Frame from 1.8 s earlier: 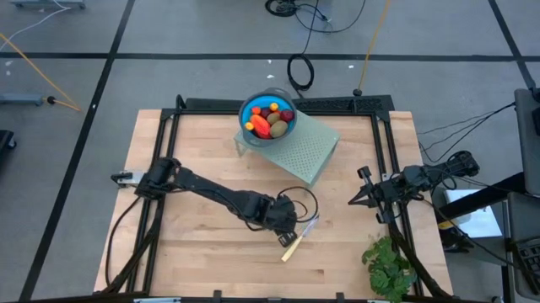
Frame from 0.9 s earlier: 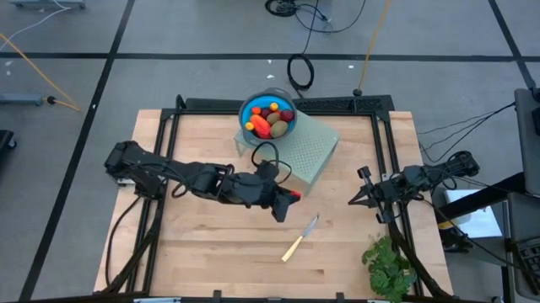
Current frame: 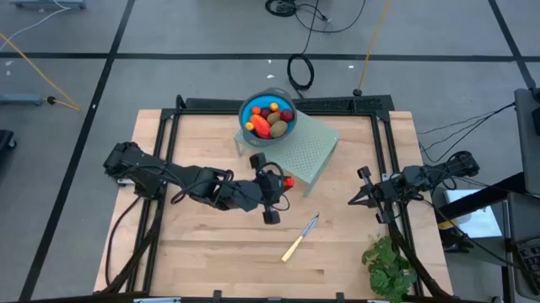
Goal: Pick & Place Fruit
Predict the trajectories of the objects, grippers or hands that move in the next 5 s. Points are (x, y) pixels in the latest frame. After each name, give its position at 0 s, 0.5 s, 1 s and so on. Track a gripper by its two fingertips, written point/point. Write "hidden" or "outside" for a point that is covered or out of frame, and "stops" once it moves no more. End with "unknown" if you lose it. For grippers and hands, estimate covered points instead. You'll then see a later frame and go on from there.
small red-orange pepper: (287, 183) (287, 178) (285, 148) hidden hidden (266, 112) stops
robot's left gripper: (291, 178)/(292, 184) (291, 173)/(292, 179) (288, 146)/(292, 150) (288, 126)/(292, 128) (268, 111)/(272, 113) (267, 111)/(270, 113) (267, 112)/(270, 114) (262, 112)/(270, 117) (256, 104)/(267, 108) (243, 98)/(253, 104) (242, 108)/(250, 115)

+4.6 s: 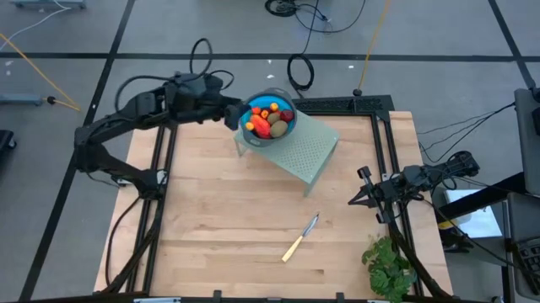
robot's left gripper: (242, 100)/(251, 106) (242, 109)/(250, 117) (242, 119)/(249, 130) (239, 137)/(244, 149) (227, 151)/(230, 163) (216, 160)/(216, 172) (211, 167)/(209, 179) (209, 168)/(207, 181) (209, 173)/(206, 186) (198, 171)/(193, 184) (196, 176)/(191, 190)
robot's right gripper: (349, 204)/(349, 204) (349, 204)/(349, 204) (349, 203)/(349, 203) (349, 203)/(349, 203) (346, 191)/(346, 191) (341, 190)/(341, 190) (326, 193)/(326, 193) (308, 201)/(308, 201) (297, 211)/(297, 211) (284, 224)/(284, 224) (283, 237)/(283, 237)

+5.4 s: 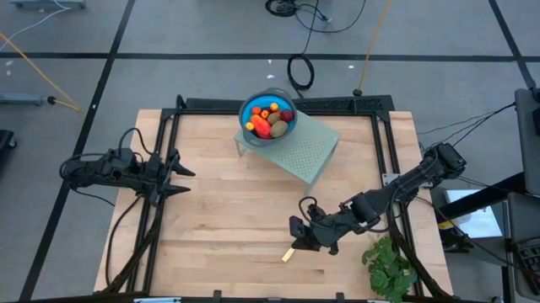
robot's right gripper: (293, 248)/(293, 248) (296, 246)/(296, 246) (296, 246)/(296, 246) (294, 254)/(294, 254) (288, 266)/(288, 266) (297, 250)/(297, 250) (295, 248)/(299, 249) (291, 244)/(303, 250) (290, 240)/(301, 245) stops

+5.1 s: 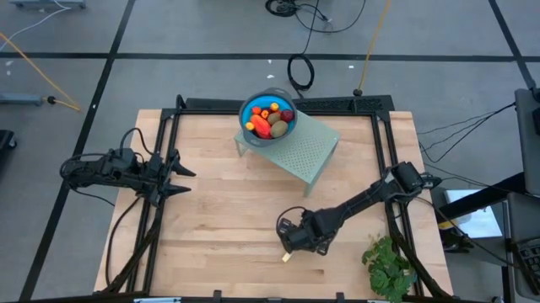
knife with cream handle: (300, 238) (300, 238) (301, 239) (302, 239) (307, 240) (324, 233) (344, 221) (352, 214) (348, 207) (323, 186) (307, 169)
robot's right gripper: (292, 238)/(302, 244) (295, 237)/(302, 240) (299, 237)/(301, 238) (298, 239)/(301, 240) (302, 242)/(304, 243) (320, 236)/(322, 237) (343, 223)/(346, 223) (356, 215)/(358, 216) (348, 210)/(351, 211) (320, 191)/(323, 191) (301, 170)/(303, 171)

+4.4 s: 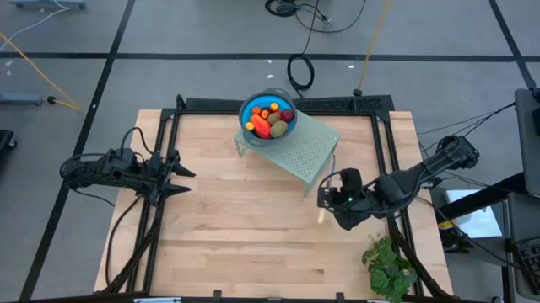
knife with cream handle: (327, 190) (307, 171) (305, 160) (302, 149) (306, 148) stops
robot's right gripper: (325, 195)/(328, 195) (305, 176)/(307, 176) (294, 157)/(296, 158) (297, 151)/(299, 152) (302, 150)/(304, 152) stops

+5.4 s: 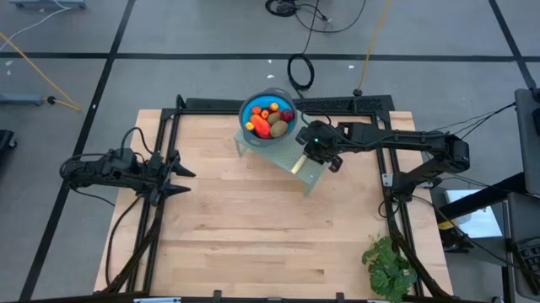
robot's left gripper: (196, 176)/(191, 190) (196, 176)/(191, 189) (196, 176)/(190, 189) (196, 176)/(190, 189) (196, 176)/(190, 189) (196, 176)/(190, 189) (196, 176)/(190, 188) (196, 173)/(192, 186) (196, 170)/(193, 185) (196, 170)/(193, 185) (206, 175)/(203, 189)
robot's right gripper: (304, 153)/(306, 155) (303, 152)/(307, 156) (307, 147)/(309, 150) (314, 149)/(315, 149) (315, 142)/(315, 142) (310, 152)/(310, 151) (319, 153)/(319, 153) (328, 167)/(328, 167) (340, 169)/(340, 169) (345, 171)/(345, 171) (343, 173)/(343, 173)

